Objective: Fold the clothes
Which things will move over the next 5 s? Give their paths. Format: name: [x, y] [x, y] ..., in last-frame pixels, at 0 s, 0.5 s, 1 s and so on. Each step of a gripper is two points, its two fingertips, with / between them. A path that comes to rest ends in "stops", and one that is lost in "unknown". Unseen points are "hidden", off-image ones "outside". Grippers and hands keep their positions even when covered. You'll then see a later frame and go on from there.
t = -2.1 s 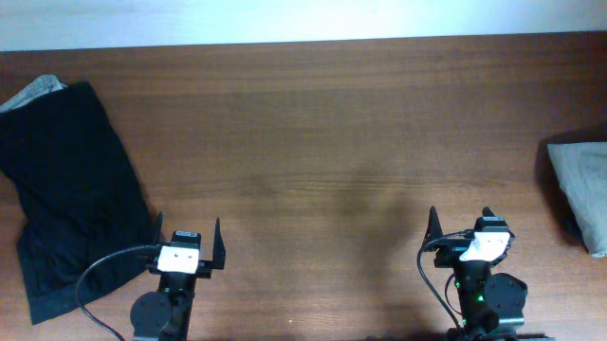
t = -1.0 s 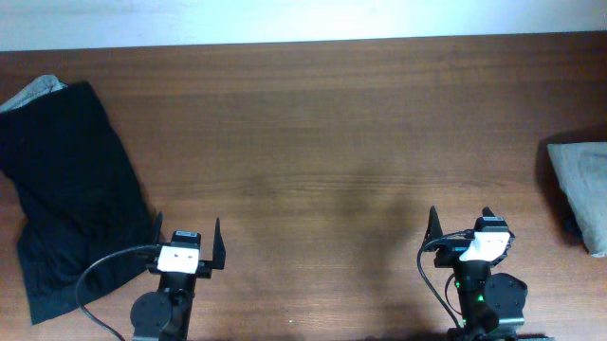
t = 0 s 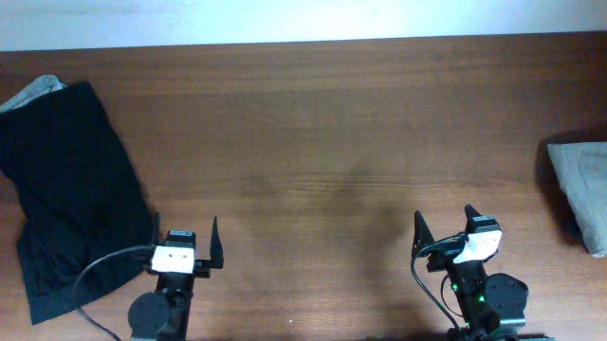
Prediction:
dark shorts: [70, 197] [84, 191] [98, 186] [112, 180] [203, 184] [265, 170] [309, 145] [304, 146] [283, 151] [283, 149] [282, 142]
robot's left gripper: [160, 213]/[214, 217] [150, 155]/[205, 158] [123, 227]/[164, 208] [172, 167]/[172, 167] [226, 107]/[264, 109] [137, 127]/[179, 121] [187, 98]/[228, 104] [243, 106]/[243, 106] [208, 105]/[213, 105] [204, 110]/[204, 110] [199, 108]/[199, 108]
robot's right gripper: [418, 213]/[465, 206] [406, 170]/[449, 174] [387, 175]/[425, 182] [387, 169]/[425, 176] [350, 183]/[387, 183] [334, 190]/[335, 190] [409, 130]/[426, 141] [395, 140]/[414, 147] [399, 143]/[421, 151] [378, 119]/[402, 124] [369, 119]/[371, 119]

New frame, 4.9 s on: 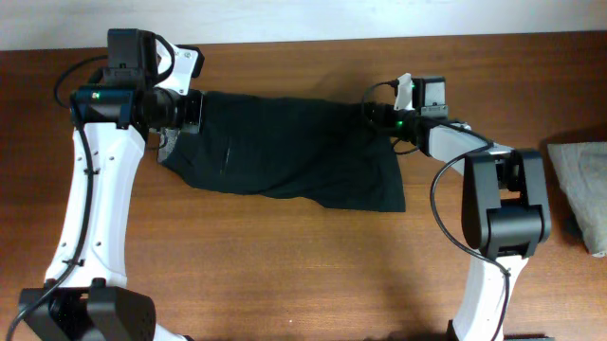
dark shorts: [283, 150] [280, 114] [273, 144] [258, 134] [305, 72] [298, 113] [292, 154] [291, 162] [291, 169] [287, 177] [293, 185]
robot's left gripper: [199, 108]/[199, 108] [155, 70]/[155, 70] [99, 45]/[99, 45] [10, 95]/[10, 95] outside [185, 114]/[191, 115] [170, 121]/[199, 125] [223, 150]/[225, 151] [223, 194]/[223, 194] [237, 262]/[237, 262] [236, 266]/[236, 266]
robot's right gripper: [365, 115]/[382, 118] [422, 86]/[423, 86] [468, 83]/[469, 83] [512, 91]/[513, 91] [471, 5]/[471, 5] [417, 171]/[417, 171] [414, 168]/[445, 173] [407, 178]/[432, 184] [415, 168]/[440, 176] [402, 188]/[419, 194] [454, 175]/[454, 175]

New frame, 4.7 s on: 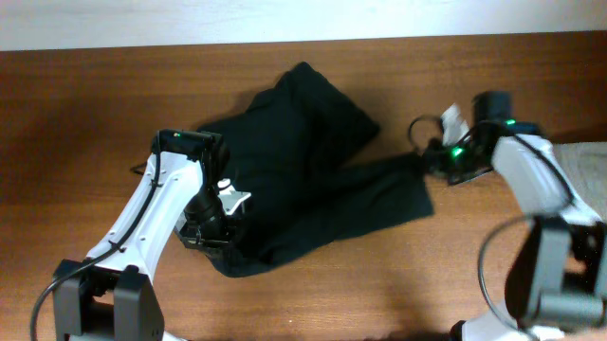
dark shorts: [286, 175] [298, 193] [310, 211] [294, 202] [295, 193] [306, 186] stops
robot's left gripper: [232, 263]/[232, 263] [243, 272]/[260, 277] [239, 182]/[239, 182] [201, 163]/[202, 163] [194, 133]/[198, 133] [224, 178]/[238, 179] [222, 178]/[241, 179] [224, 217]/[241, 216] [191, 202]/[192, 201] [221, 232]/[238, 231] [232, 228]/[232, 228]
robot's right gripper: [413, 171]/[413, 171] [462, 174]/[490, 184] [446, 164]/[473, 175] [358, 128]/[376, 137] [425, 129]/[434, 139] [429, 209]/[429, 209] [458, 201]/[497, 214] [446, 196]/[480, 212] [441, 208]/[460, 218] [453, 231]/[453, 231] [453, 230]/[453, 230]

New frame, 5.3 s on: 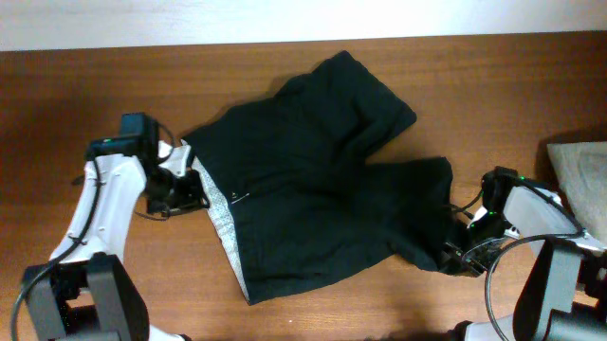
dark shorts: [311, 185] [310, 187] [301, 194] [294, 193] [297, 194] [313, 200] [313, 199] [314, 198] stops
robot's left gripper: [193, 209]/[208, 205] [246, 256]/[249, 256] [196, 240]/[196, 240] [172, 236]/[197, 233] [229, 198]/[239, 199] [231, 174]/[253, 179] [209, 153]/[229, 153] [207, 159]/[230, 158] [187, 209]/[215, 205] [228, 255]/[244, 248] [221, 201]/[236, 198]
robot's right gripper: [441, 262]/[454, 272] [465, 208]/[479, 220] [422, 181]/[436, 189] [432, 173]/[443, 180] [413, 265]/[414, 265] [448, 153]/[470, 168] [397, 121]/[403, 126] [440, 131]/[453, 143] [440, 229]/[464, 248] [439, 246]/[460, 268] [440, 242]/[461, 264]

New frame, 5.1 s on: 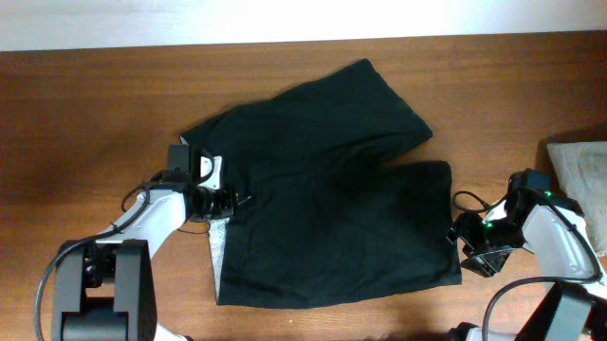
dark shorts: [317, 196] [304, 200] [291, 204] [278, 208] [286, 201] [295, 194] [302, 175] [306, 166] [307, 164] [307, 176] [300, 187]
robot's left gripper: [234, 205]/[236, 204] [192, 199]/[192, 199] [172, 207]/[179, 206] [166, 217]/[211, 209] [173, 255]/[218, 246] [204, 206]/[204, 206] [207, 144]/[212, 143] [207, 228]/[227, 224] [240, 281]/[240, 281] [185, 260]/[185, 260] [178, 210]/[178, 210]
robot's right gripper: [440, 242]/[461, 263] [440, 240]/[461, 262] [425, 201]/[436, 209] [427, 222]/[450, 238] [409, 248]/[410, 248] [437, 226]/[437, 226] [425, 217]/[425, 218] [443, 216]/[443, 216] [444, 221]/[444, 222] [477, 169]/[477, 169] [396, 108]/[396, 108]

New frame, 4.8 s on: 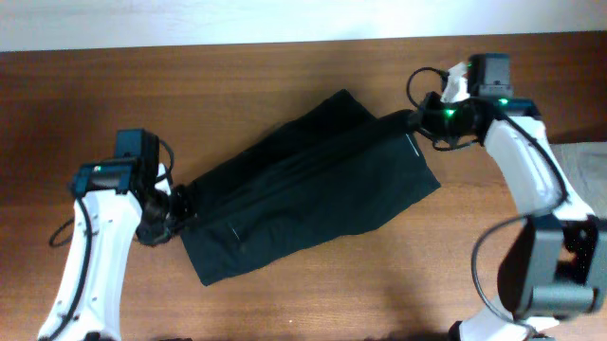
dark shorts: [307, 186] [290, 189] [288, 189] [289, 189] [305, 191] [327, 194] [329, 195] [301, 188] [260, 180] [273, 185] [287, 189]
robot's left gripper: [187, 229]/[187, 229] [143, 229]/[181, 212] [175, 186]/[175, 186] [213, 176]/[226, 177] [226, 181]/[236, 183] [185, 181]/[227, 181] [192, 220]/[230, 209] [228, 229]/[228, 229] [238, 162]/[239, 162] [296, 165]/[296, 165] [259, 139]/[294, 140]
robot's right gripper: [408, 118]/[409, 118] [401, 106]/[423, 115] [347, 150]/[347, 150] [399, 136]/[407, 143] [393, 188]/[394, 188] [443, 168]/[468, 177] [369, 200]/[371, 201] [369, 200]/[370, 200] [369, 193]/[373, 195] [354, 215]/[356, 217] [369, 187]/[380, 193]

